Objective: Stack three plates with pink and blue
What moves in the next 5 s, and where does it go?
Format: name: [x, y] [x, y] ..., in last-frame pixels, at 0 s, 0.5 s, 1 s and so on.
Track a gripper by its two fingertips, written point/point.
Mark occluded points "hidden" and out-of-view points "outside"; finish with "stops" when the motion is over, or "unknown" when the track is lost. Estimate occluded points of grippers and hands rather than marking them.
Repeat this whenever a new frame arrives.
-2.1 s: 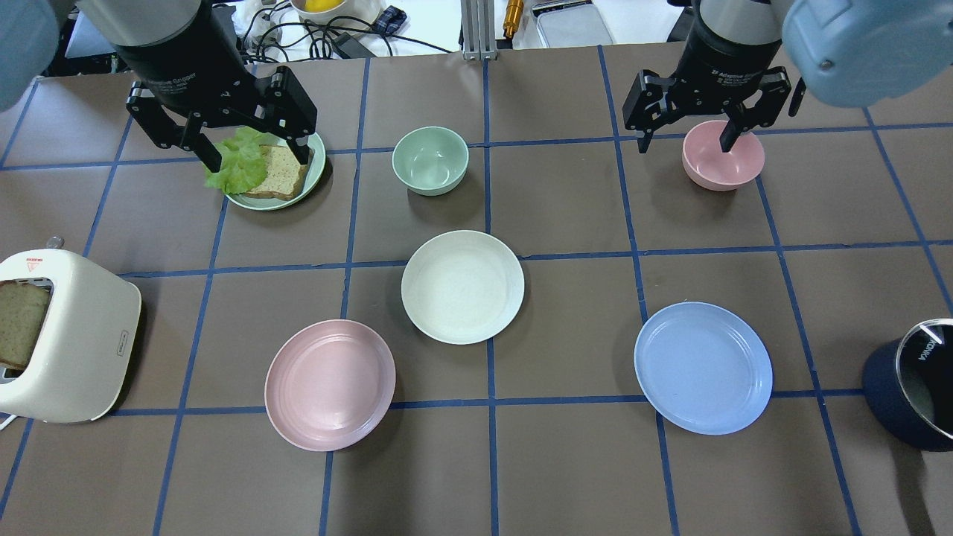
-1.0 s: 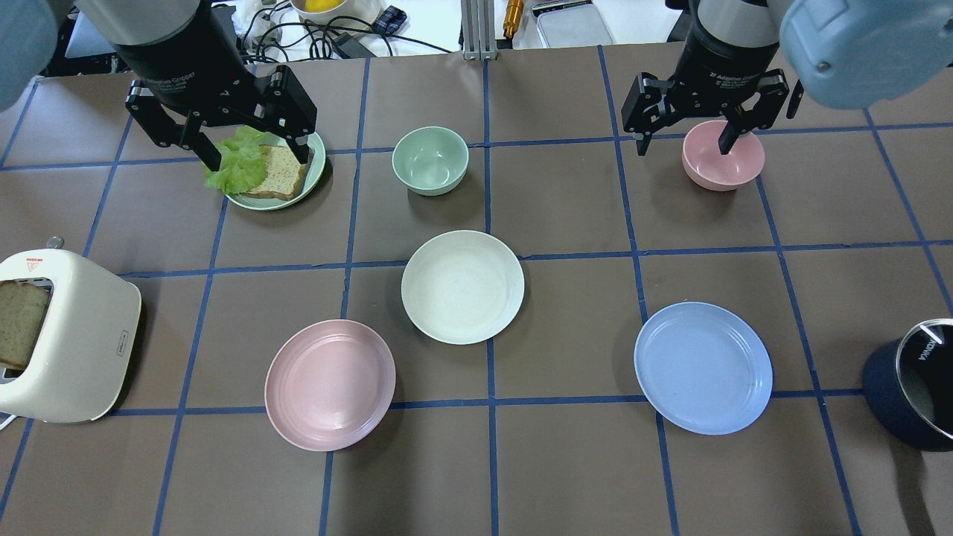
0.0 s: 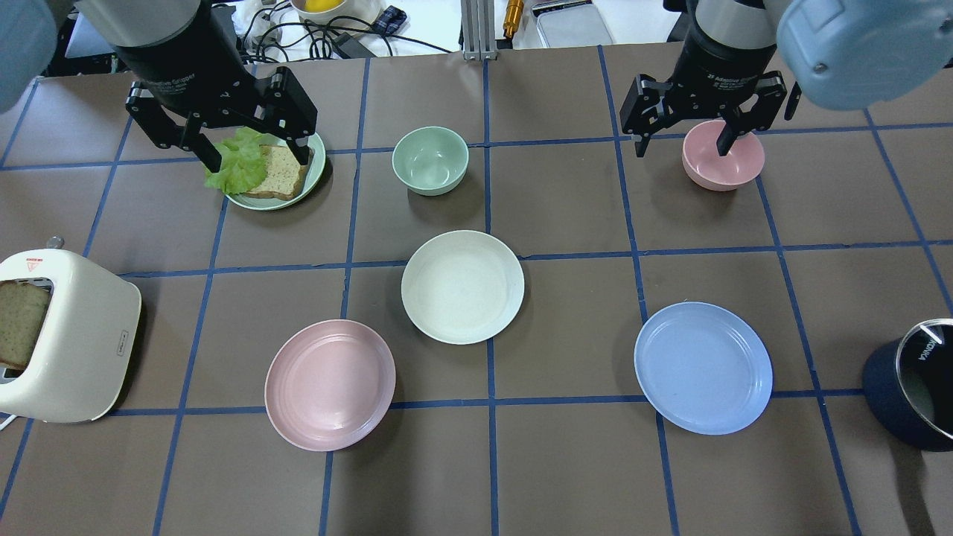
robot's left gripper: [221, 165]/[302, 159] [220, 167]/[302, 160] [221, 167]/[302, 161] [221, 169]/[302, 162] [236, 203]/[315, 198] [309, 275]/[379, 276] [351, 349]/[411, 355] [353, 387]/[406, 396] [364, 398]/[395, 404] [370, 401]/[391, 406] [382, 381]/[385, 382]

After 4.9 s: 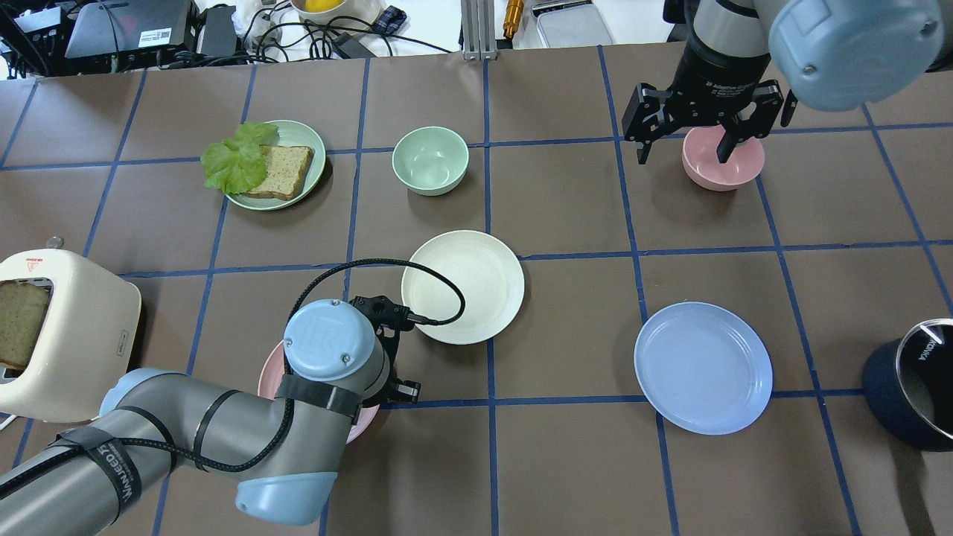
pink plate: [320, 384] [334, 334] [360, 277] [435, 256] [453, 266] [458, 280] [461, 287] stops
robot's left gripper: [381, 393]/[384, 394] [387, 325]/[390, 326] [419, 267]/[422, 267] [491, 242]/[494, 242] [515, 266]/[517, 266] [513, 278]/[515, 278] [498, 277]/[528, 282] [460, 249]/[519, 257] [388, 224]/[454, 228] [314, 211]/[390, 209] [273, 208]/[352, 206]
robot's right gripper: [644, 158]/[718, 157] [665, 168]/[737, 169] [689, 195]/[759, 194] [722, 233]/[792, 231] [745, 291]/[813, 289] [743, 332]/[808, 333] [743, 344]/[806, 344] [748, 346]/[811, 347] [745, 350]/[807, 351] [741, 368]/[802, 371] [740, 375]/[792, 379]

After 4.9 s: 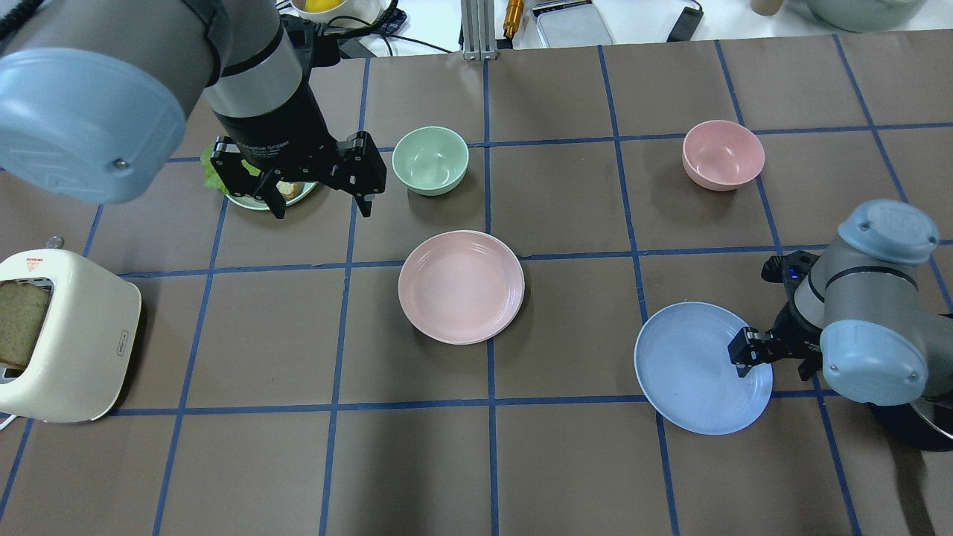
blue plate: [703, 368] [705, 368] [701, 364] [696, 359] [689, 346] [681, 321] [617, 284] [532, 245] [485, 246] [470, 261] [468, 267]
robot's left gripper: [277, 211]/[356, 210] [268, 196]/[347, 192] [266, 193]/[344, 189] [264, 192]/[343, 189] [263, 192]/[342, 189] [262, 191]/[341, 188] stops
robot's right gripper: [740, 372]/[797, 376] [749, 378]/[778, 380] [757, 376]/[766, 376] [751, 361]/[759, 362] [747, 354]/[750, 355] [746, 334]/[749, 334] [693, 297]/[696, 298] [592, 260]/[595, 261] [530, 259]/[532, 260] [526, 273]/[529, 274] [527, 281]/[529, 282]

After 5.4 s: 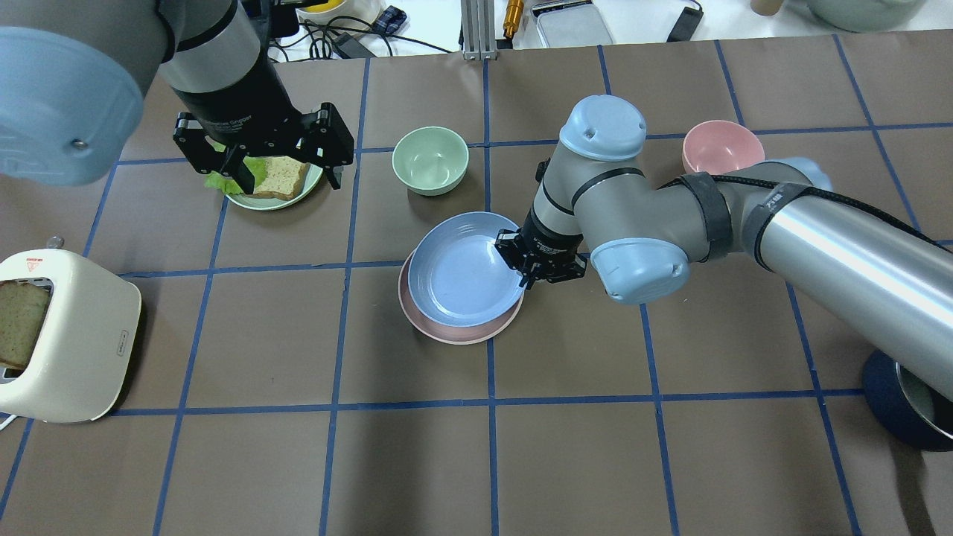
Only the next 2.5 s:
robot's right gripper: [524, 280]/[527, 282] [512, 285]/[514, 287] [503, 281]/[523, 289] [527, 224]/[581, 235] [599, 174]/[663, 176] [638, 135]/[710, 135]

